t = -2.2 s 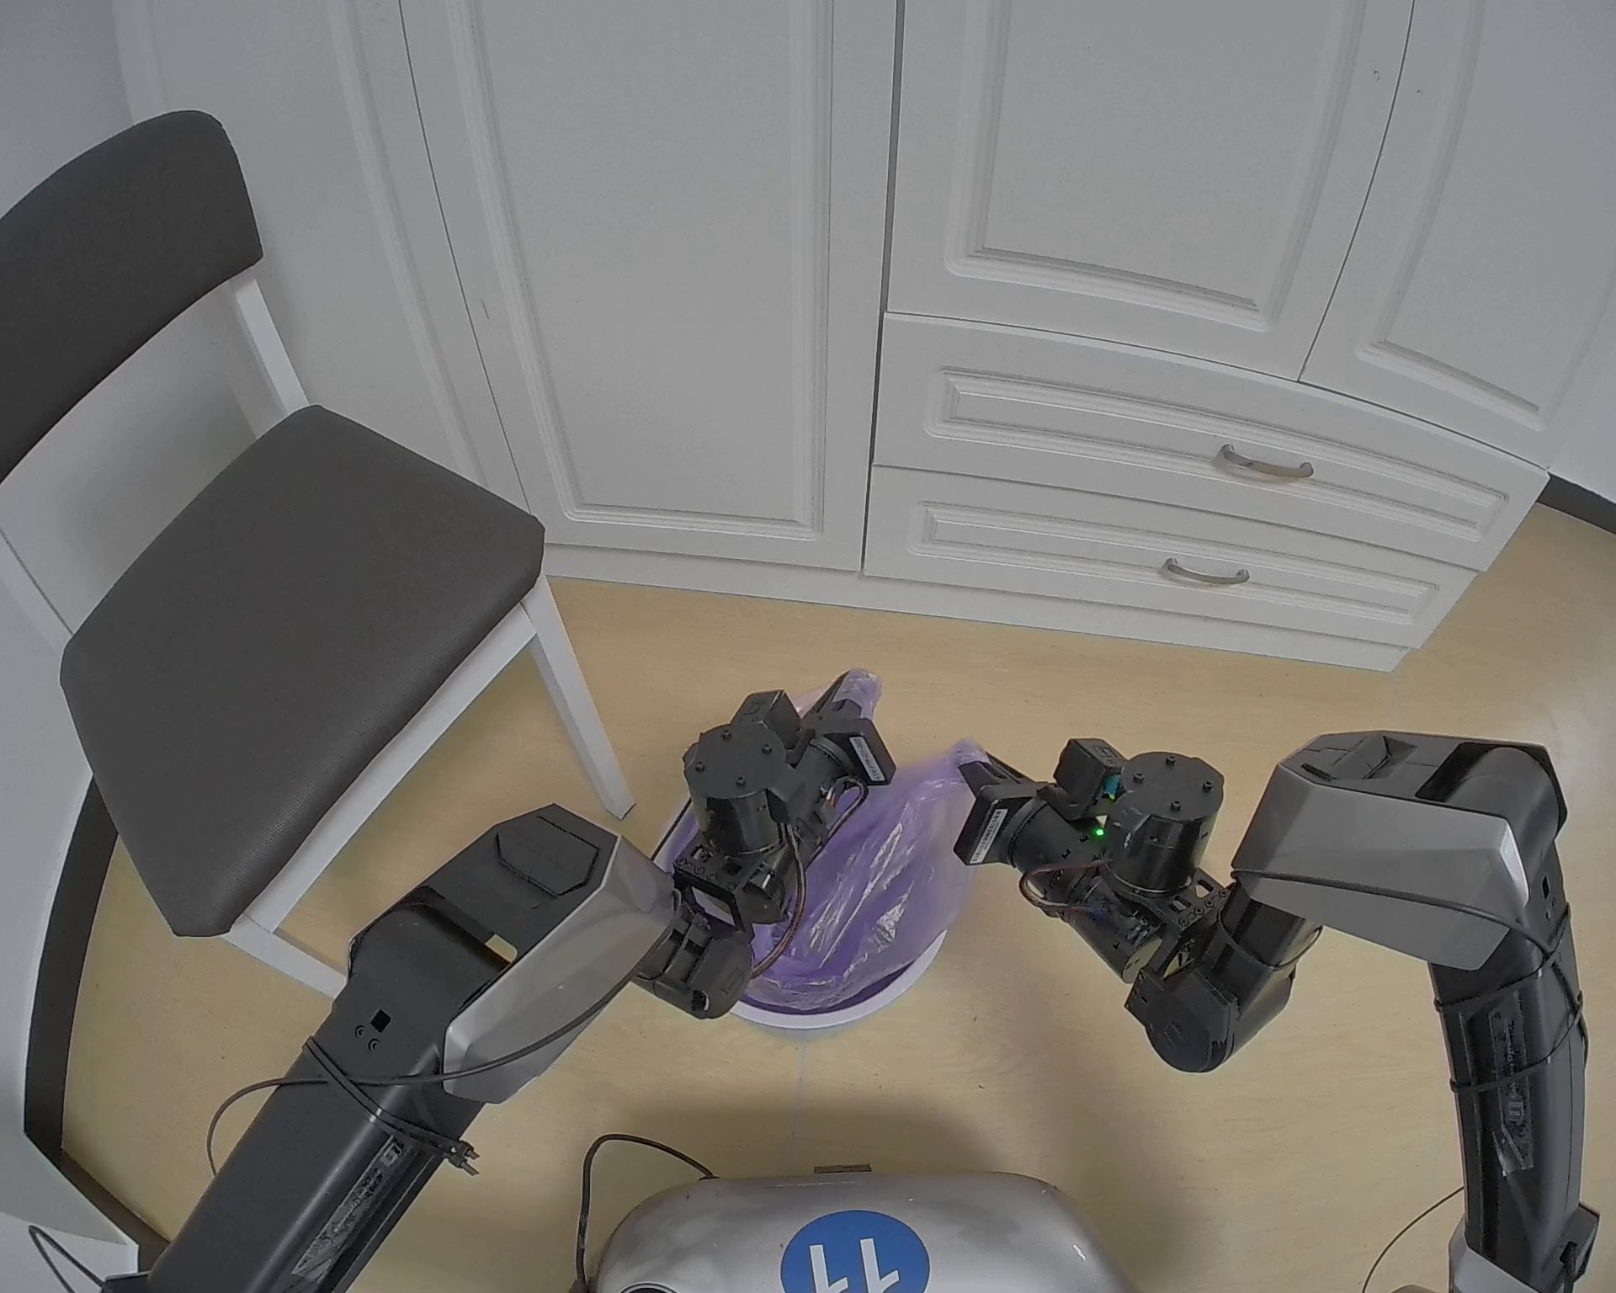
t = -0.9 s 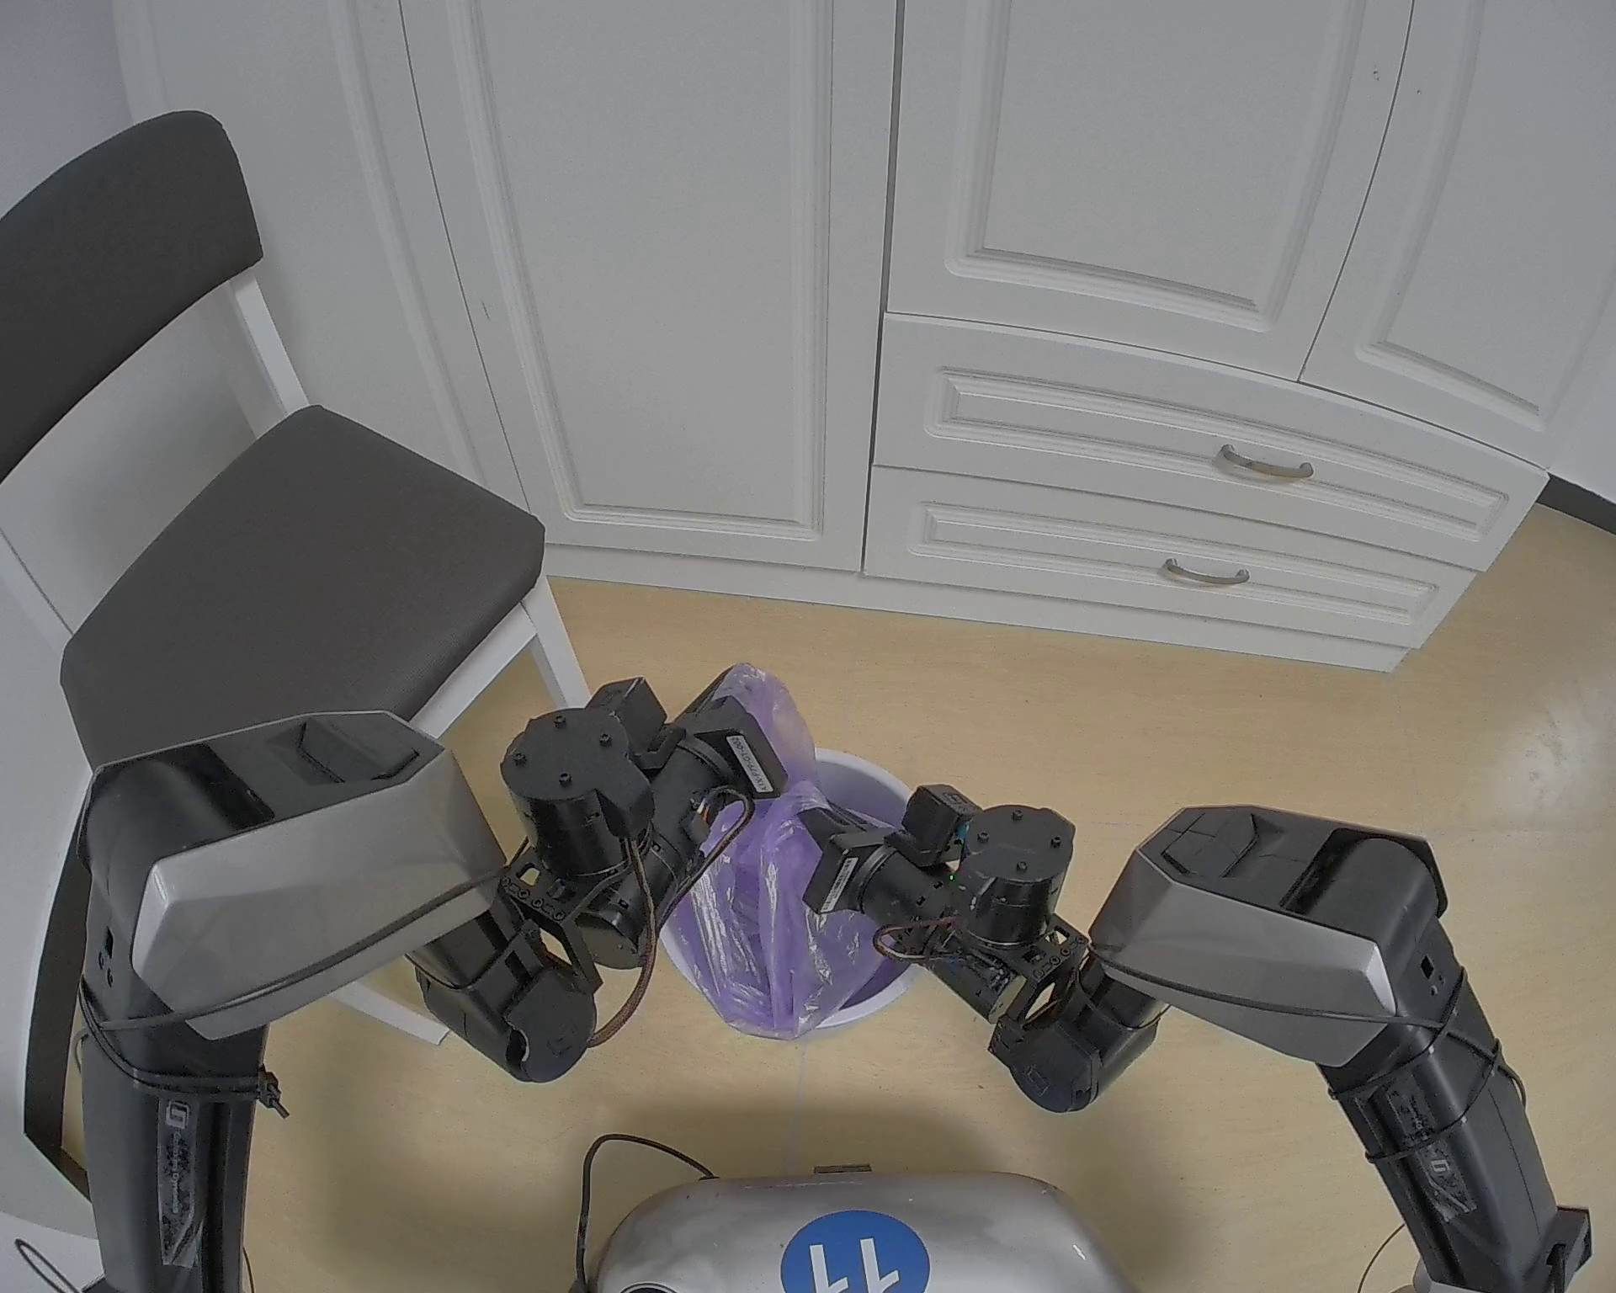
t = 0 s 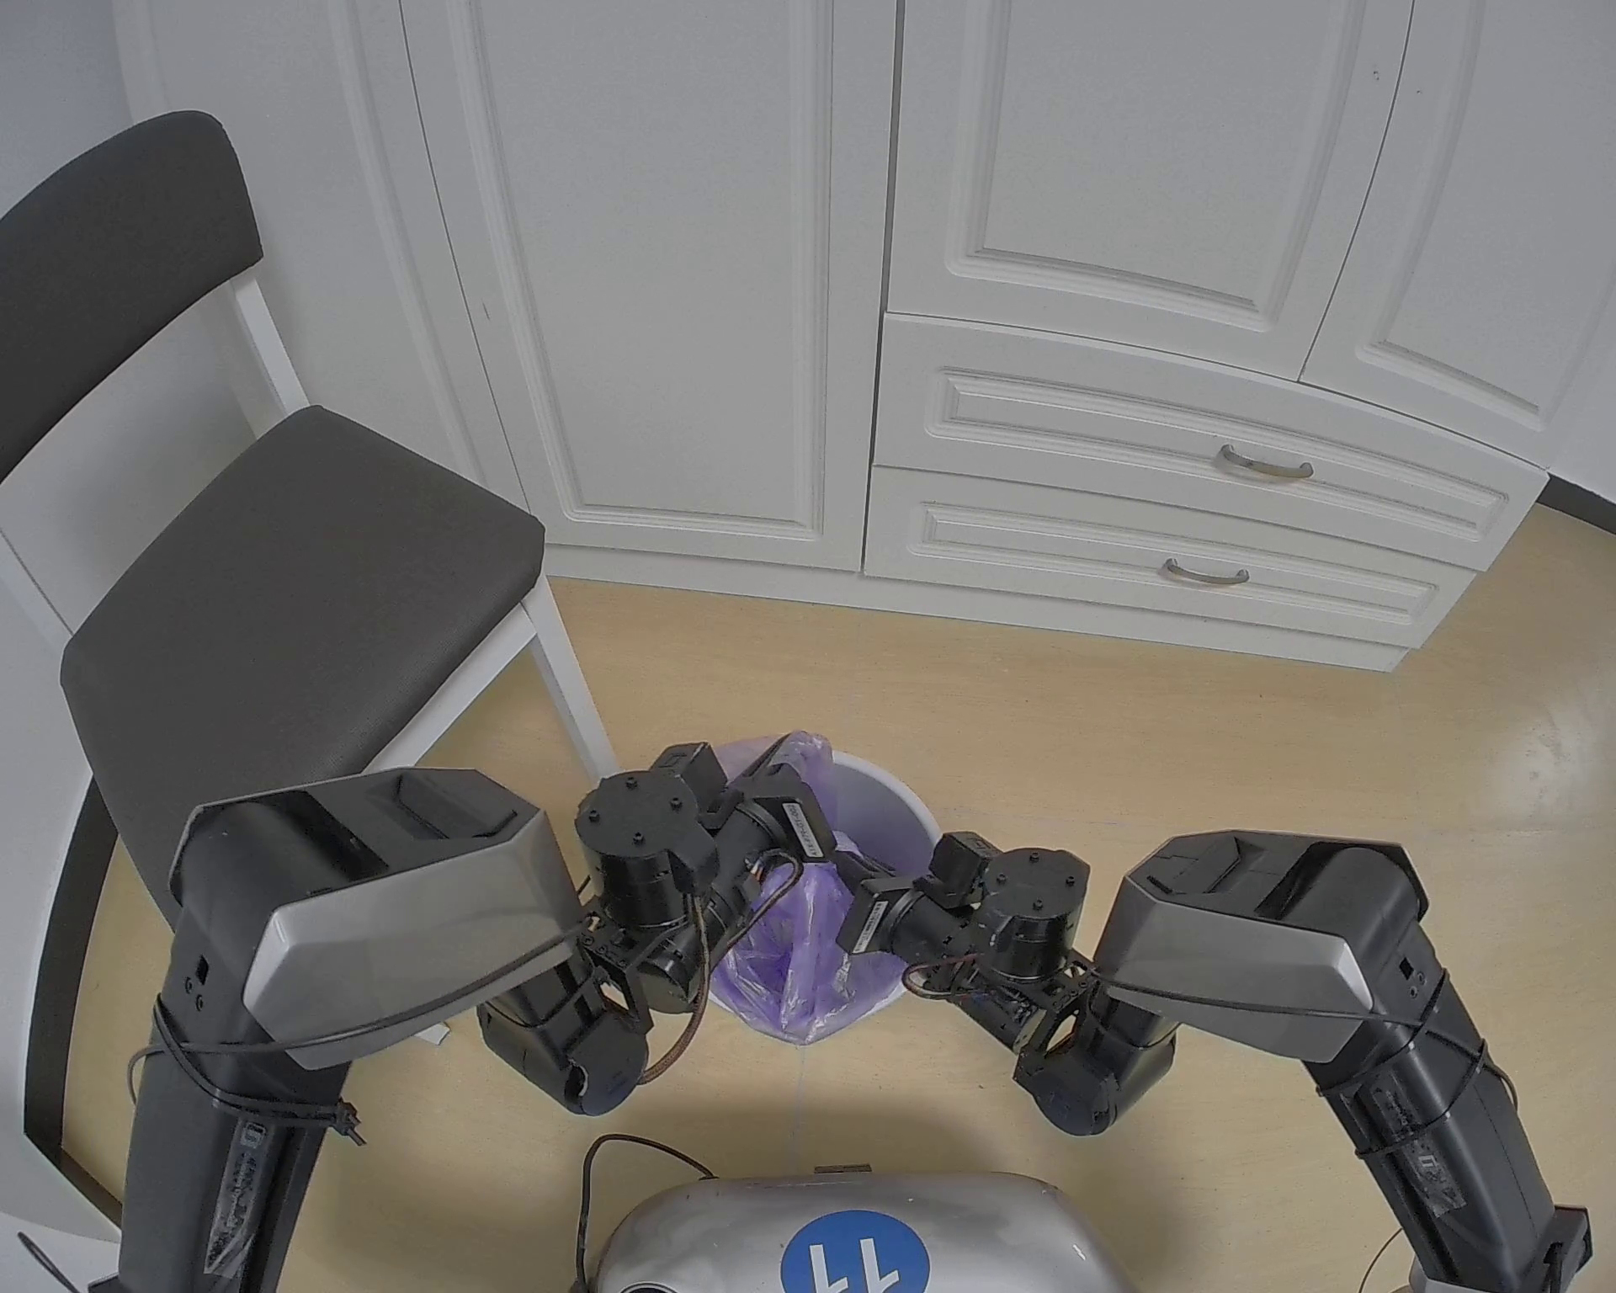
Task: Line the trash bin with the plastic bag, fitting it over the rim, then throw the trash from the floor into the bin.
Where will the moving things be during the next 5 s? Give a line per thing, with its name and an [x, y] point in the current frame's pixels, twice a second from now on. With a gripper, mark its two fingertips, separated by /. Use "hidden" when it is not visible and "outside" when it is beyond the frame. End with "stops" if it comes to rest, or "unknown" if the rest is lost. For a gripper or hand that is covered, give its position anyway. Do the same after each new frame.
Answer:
purple plastic bag: [788, 892] [798, 892] [814, 890] [825, 880] [827, 878] [824, 880] [825, 877] [827, 888] [824, 916] [818, 937] [814, 948]
robot's left gripper: [792, 741]/[799, 741] [846, 801]/[852, 801] [789, 756]/[795, 755] [644, 768]/[650, 767] [612, 813]/[619, 813] [580, 820]/[586, 820] [552, 827]/[558, 827] [577, 847]/[583, 848] [532, 920]/[538, 922] [524, 975]/[530, 978] [532, 1013]/[538, 1016]
robot's right gripper: [835, 850]/[840, 849] [896, 851]/[900, 851] [958, 842]/[963, 841] [1061, 849]/[1066, 847] [1093, 855]/[1098, 853] [1095, 854]/[1100, 853] [1119, 858]/[1124, 856] [1120, 864]/[1124, 862] [1125, 917]/[1129, 914] [1133, 965]/[1137, 961] [1128, 987]/[1132, 983]

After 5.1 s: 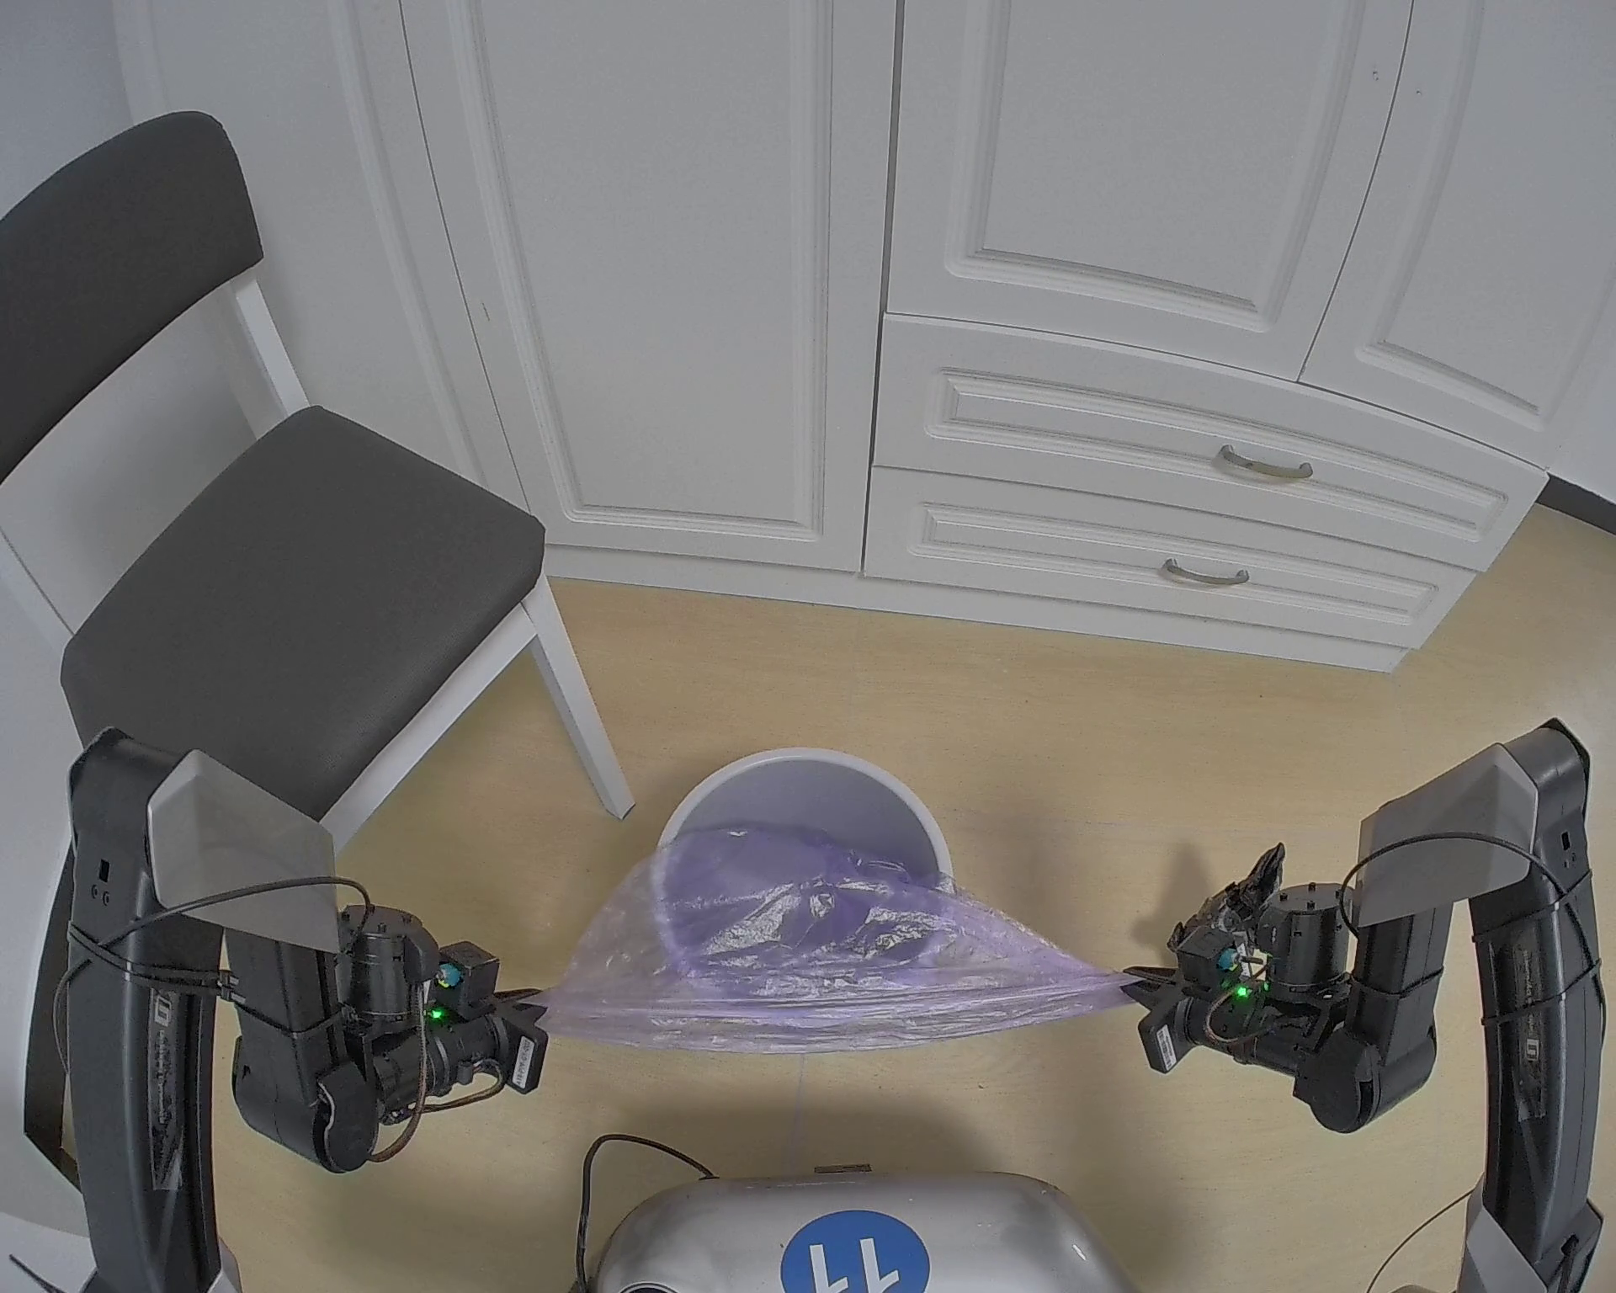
robot's left gripper: [534, 997]/[540, 1000] [557, 955]/[563, 957] [571, 904]/[577, 905] [573, 918]/[580, 919] [576, 919]/[582, 920] [551, 923]/[607, 933] [530, 944]/[636, 991] [505, 912]/[611, 986] [466, 848]/[576, 926] [458, 836]/[570, 915] [473, 851]/[584, 933]
robot's right gripper: [1127, 982]/[1131, 978] [1120, 901]/[1124, 898] [1119, 864]/[1124, 861] [1087, 894]/[1163, 854] [1113, 941]/[1169, 890] [1143, 886]/[1206, 842] [1032, 856]/[1136, 787] [962, 877]/[1037, 742] [824, 999]/[862, 854] [771, 1040]/[805, 911] [791, 1023]/[829, 901]

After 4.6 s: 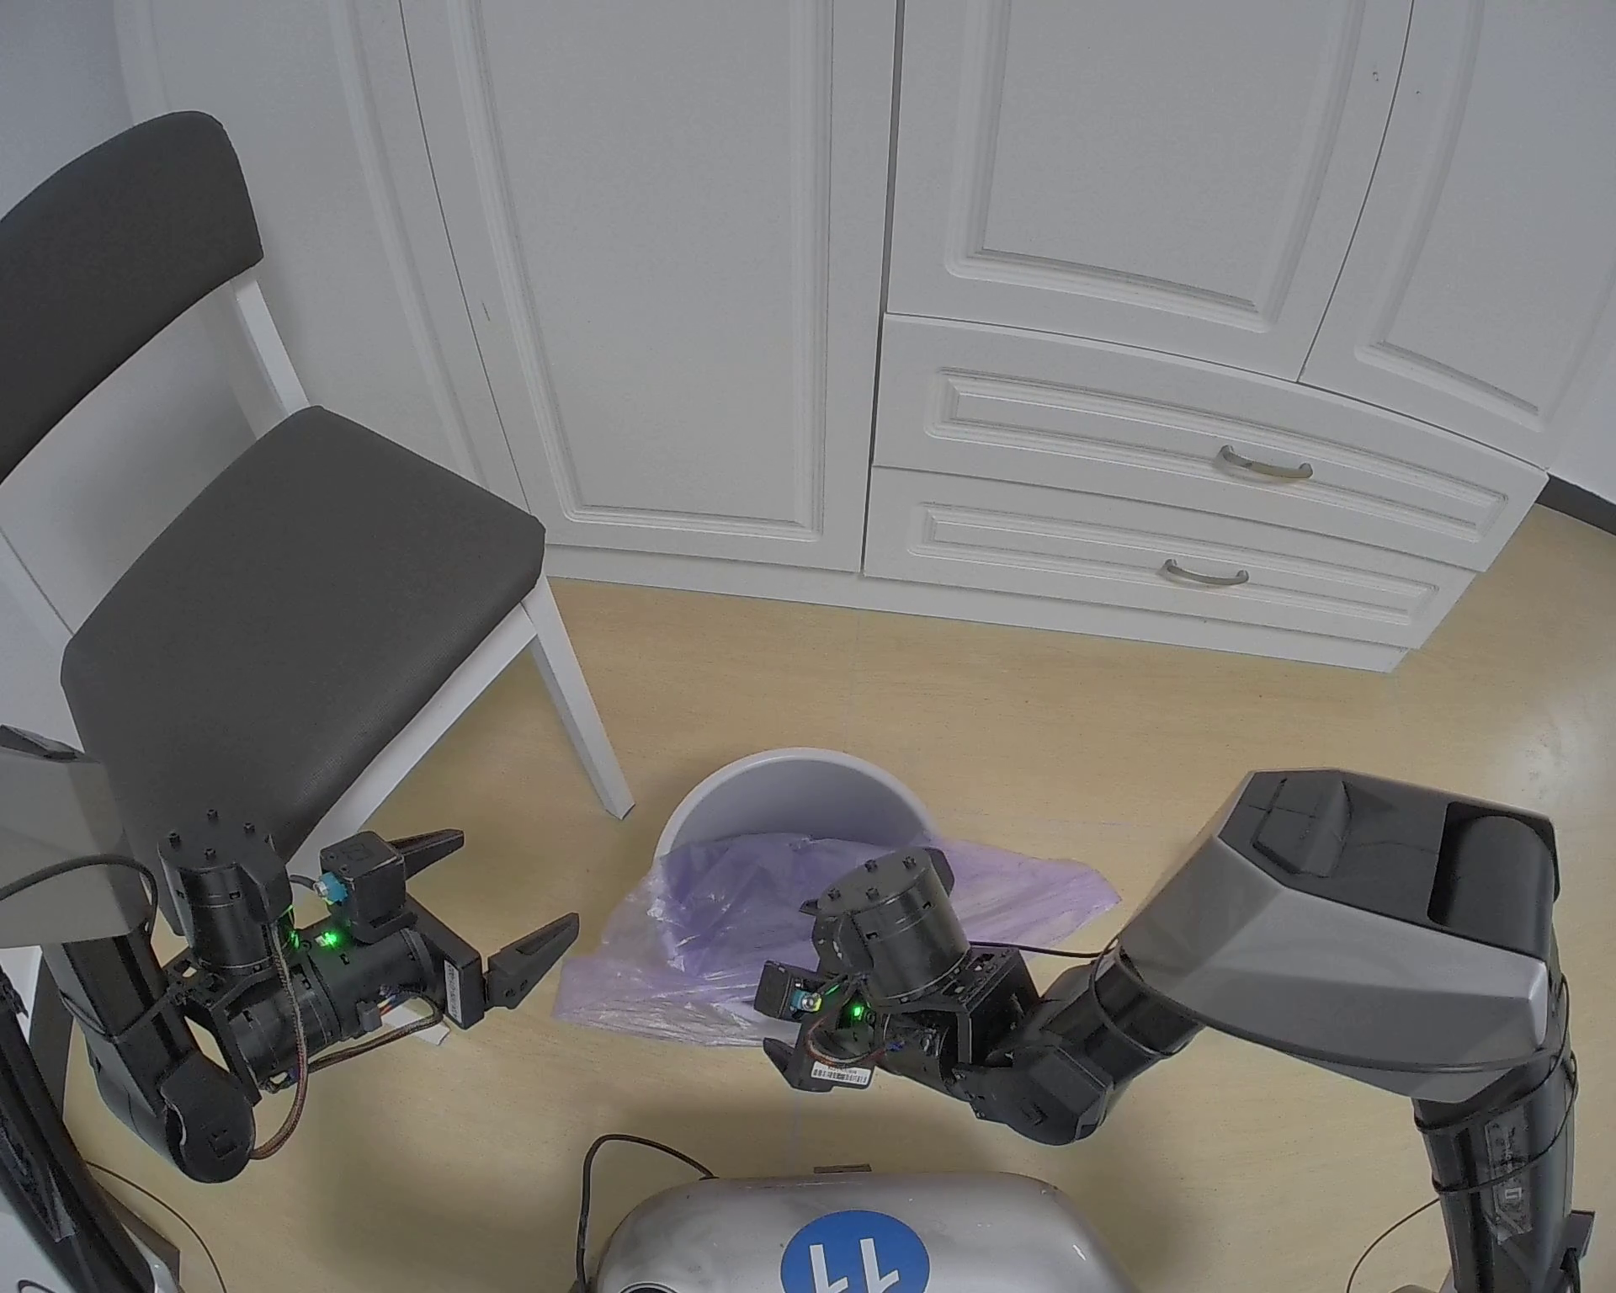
purple plastic bag: [813, 937] [813, 934] [812, 936] [807, 950] [803, 955] [801, 944] [803, 916] [805, 889] [812, 860] [810, 865] [800, 873]
robot's left gripper: [459, 838]/[571, 918] [474, 851]/[585, 933] [470, 845]/[581, 925] [469, 849]/[580, 929] [471, 855]/[581, 937] [470, 853]/[581, 935] [470, 851]/[581, 931] [473, 853]/[583, 933] [476, 856]/[585, 936] [478, 860]/[587, 940] [495, 849]/[618, 900]
robot's right gripper: [773, 1038]/[809, 912] [795, 1012]/[830, 906] [806, 941]/[808, 934] [803, 1006]/[805, 999] [769, 1057]/[813, 931] [774, 986]/[777, 979] [752, 890]/[755, 884] [775, 708]/[779, 703] [795, 648]/[799, 643] [733, 728]/[808, 621] [826, 810]/[957, 731]

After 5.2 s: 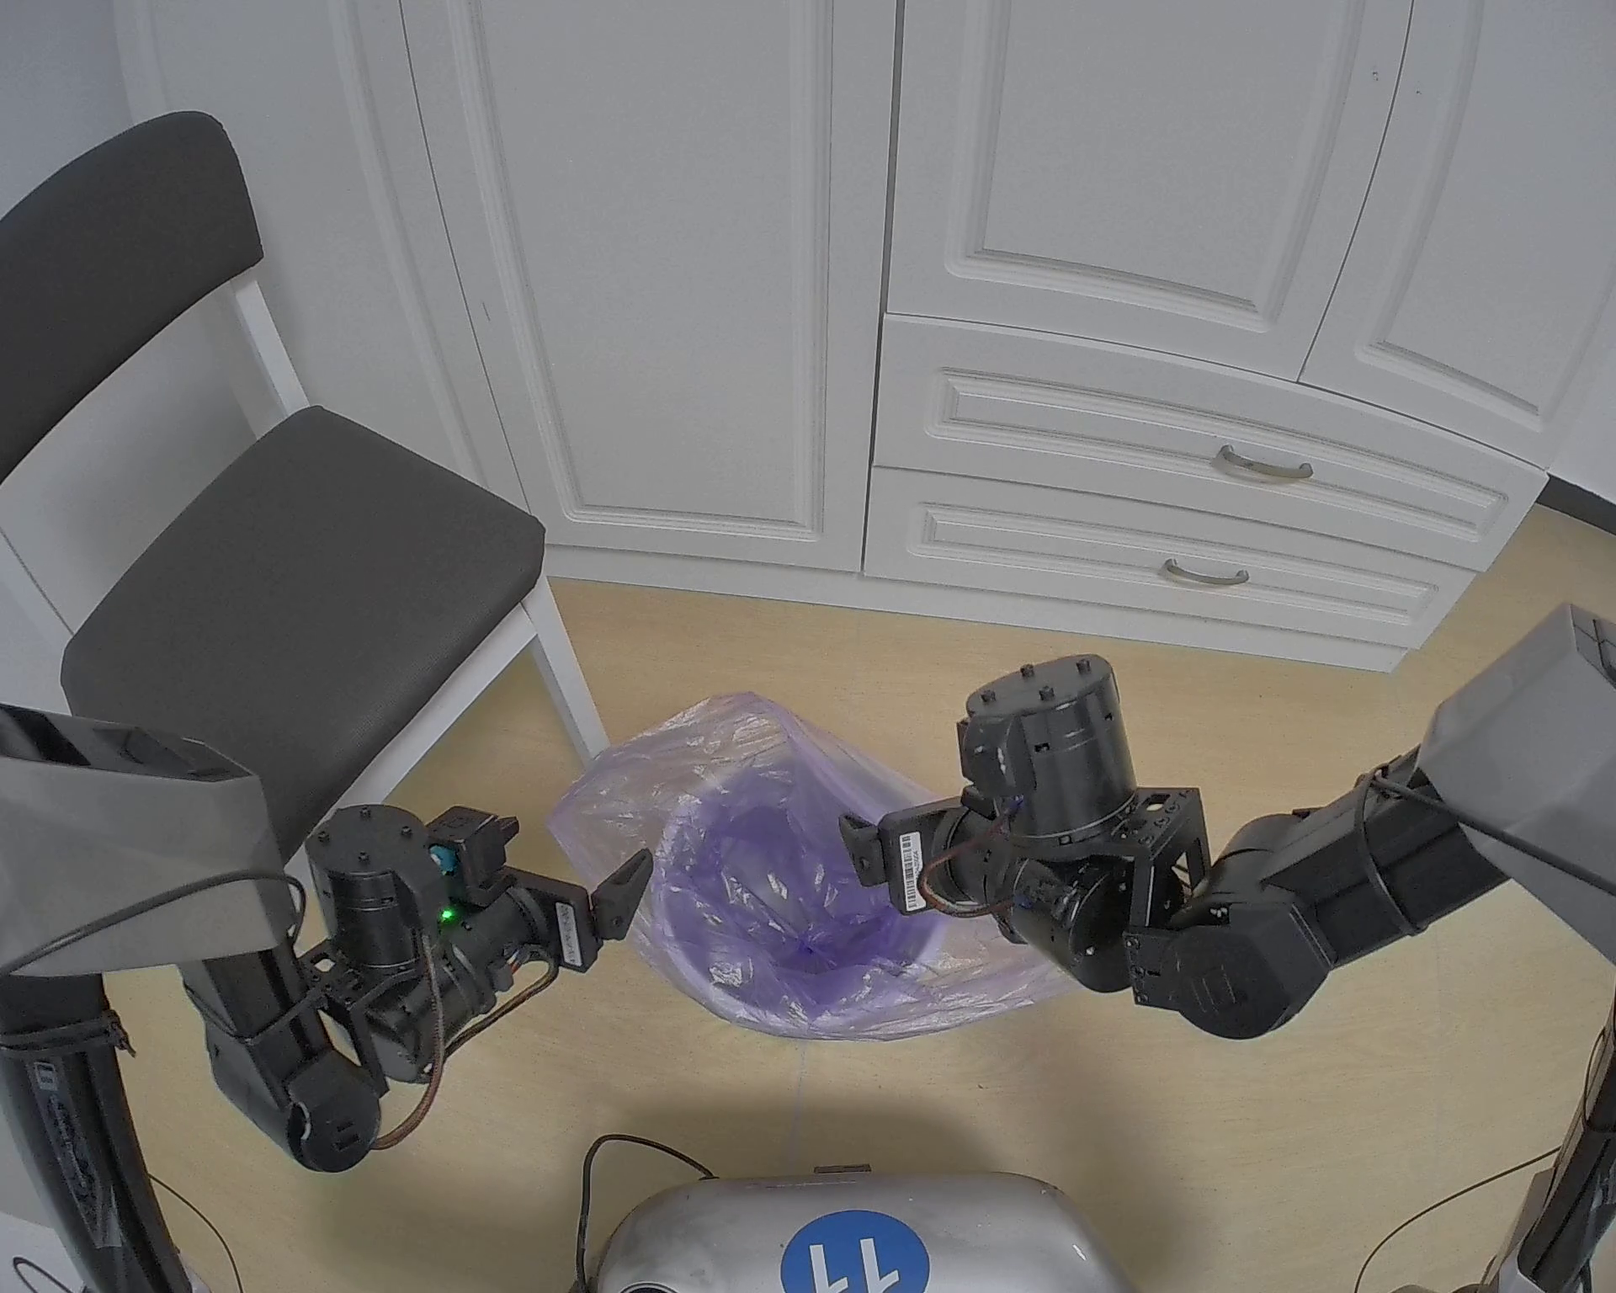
purple plastic bag: [795, 876] [790, 876] [799, 870] [808, 865] [808, 869] [803, 877] [811, 871] [816, 886] [821, 897] stops
robot's left gripper: [515, 827]/[642, 856] [528, 830]/[649, 841] [498, 793]/[610, 783] [499, 787]/[606, 767] [505, 795]/[607, 772] [504, 821]/[604, 797] [532, 775]/[634, 753] [539, 803]/[638, 783] [534, 829]/[633, 812] [519, 840]/[626, 839] [525, 891]/[630, 898]
robot's right gripper: [854, 821]/[997, 785] [862, 880]/[993, 858] [950, 808]/[1068, 801] [944, 751]/[1055, 761] [945, 741]/[1043, 768] [942, 755]/[1037, 782] [952, 745]/[1046, 770] [952, 766]/[1045, 788] [958, 770]/[1051, 792] [977, 802]/[1080, 809] [954, 870]/[1056, 866]

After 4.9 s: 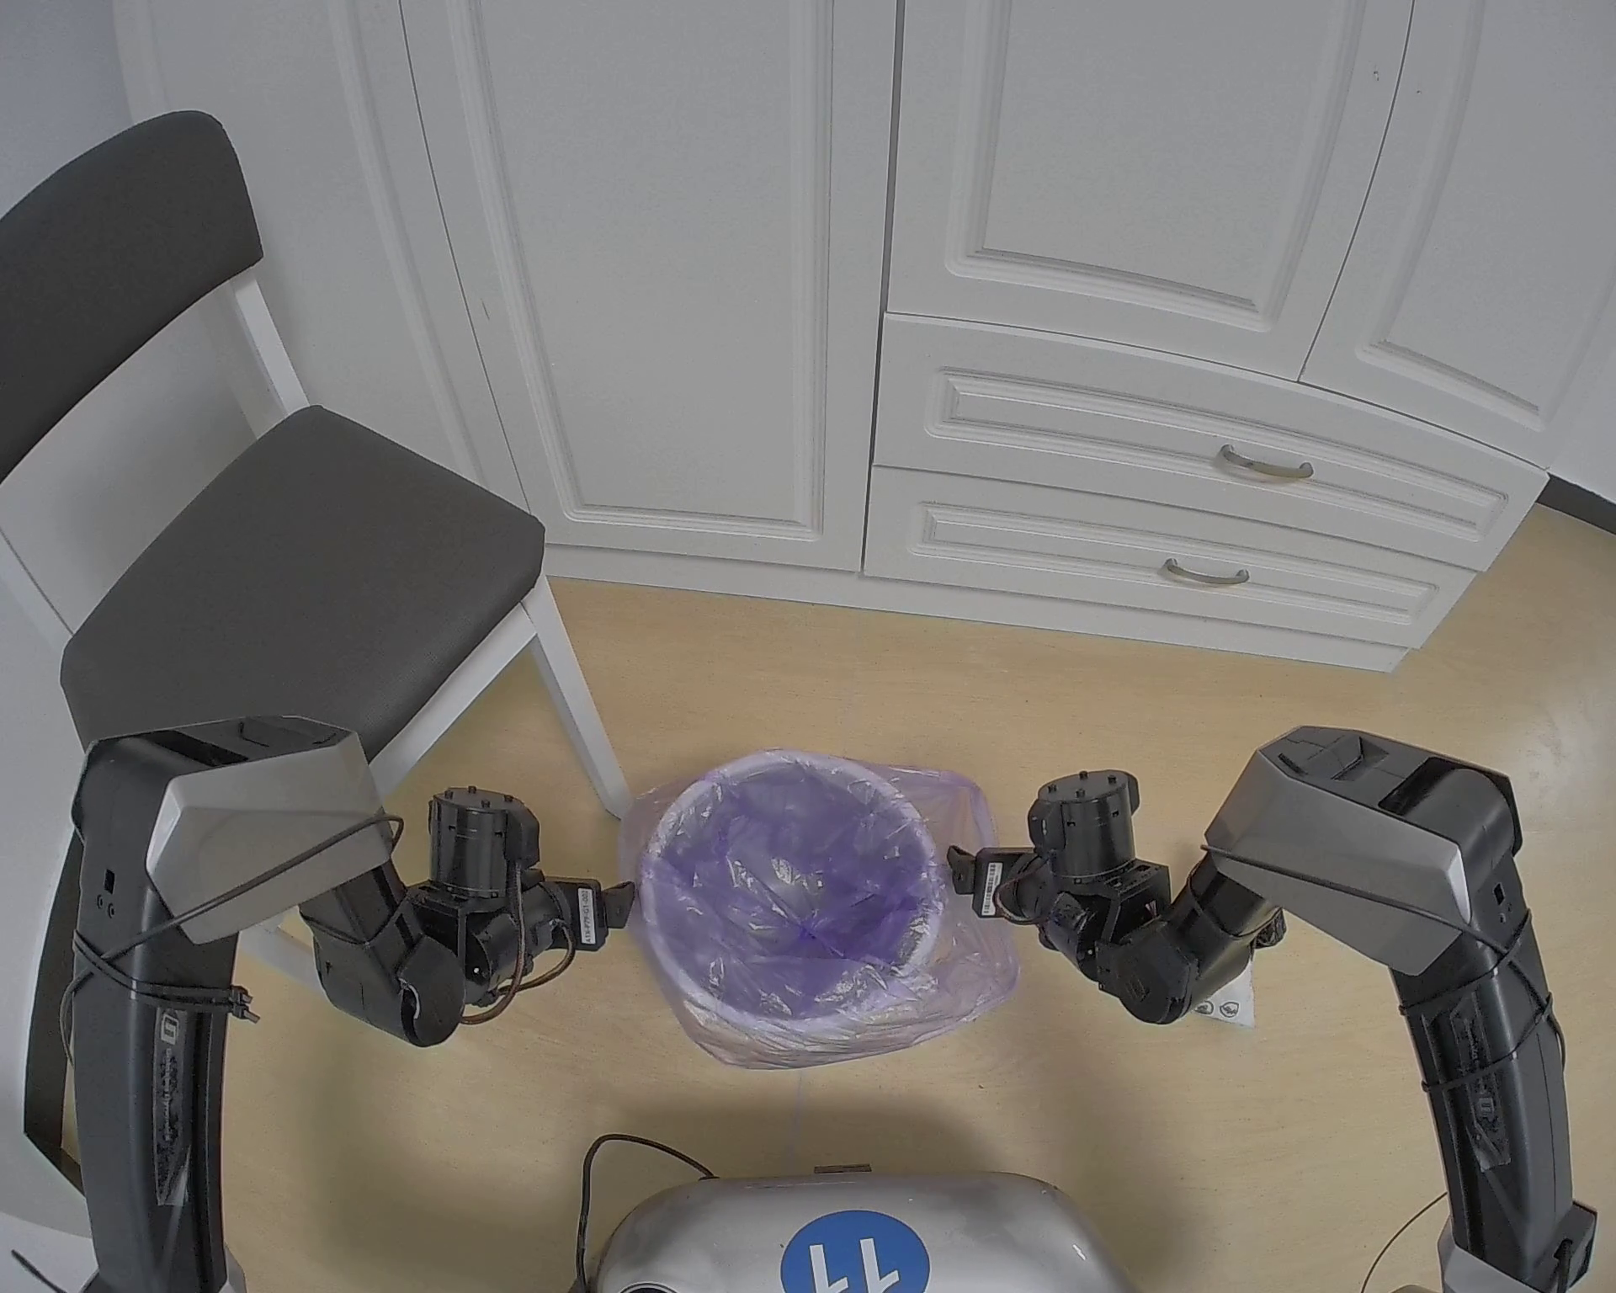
purple plastic bag: [813, 904] [813, 911] [808, 913] [799, 909] [791, 898] stops
robot's left gripper: [520, 879]/[626, 885] [533, 913]/[636, 921] [495, 898]/[595, 903] [510, 902]/[612, 907] [515, 885]/[621, 889] [507, 858]/[616, 863] [519, 848]/[631, 855] [522, 831]/[632, 843] [490, 829]/[597, 843] stops
robot's right gripper: [959, 851]/[1063, 850] [952, 895]/[1053, 892] [946, 897]/[1048, 892] [943, 896]/[1043, 887] [909, 864]/[1003, 846] [912, 804]/[1002, 803] [959, 774]/[1057, 784] [896, 808]/[1019, 786] [856, 906]/[972, 868] [904, 932]/[1020, 888] [877, 839]/[998, 812]

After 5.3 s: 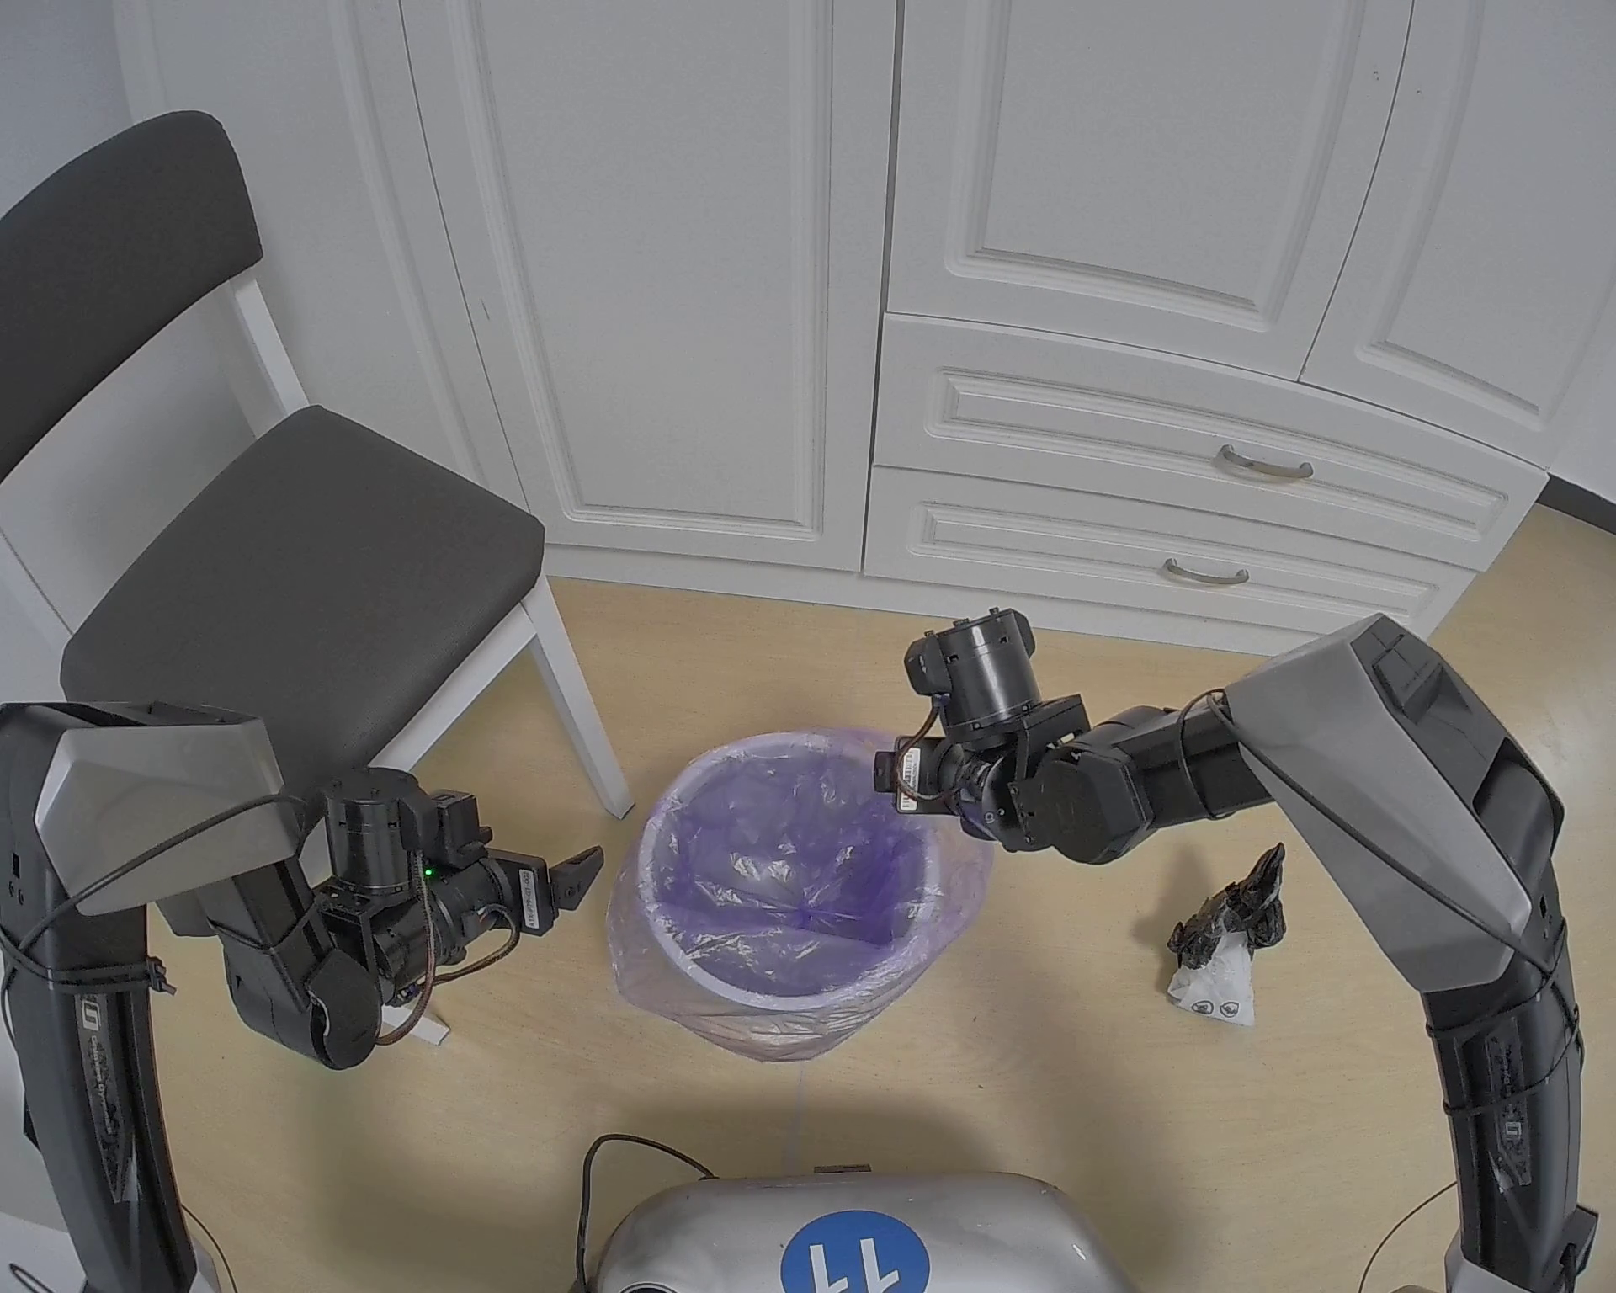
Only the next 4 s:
robot's left gripper: [489, 833]/[595, 850] [475, 833]/[581, 850] [474, 840]/[579, 857] [490, 876]/[592, 899] [530, 875]/[626, 896] [543, 842]/[631, 860] [569, 848]/[655, 866] [512, 861]/[603, 879] [444, 849]/[544, 869]
robot's right gripper: [891, 763]/[1009, 766] [943, 771]/[1050, 786] [925, 830]/[1028, 839] [941, 866]/[1038, 871] [972, 846]/[1070, 855] [988, 830]/[1084, 846] [989, 845]/[1081, 861] [972, 848]/[1064, 862] [937, 859]/[1026, 871]

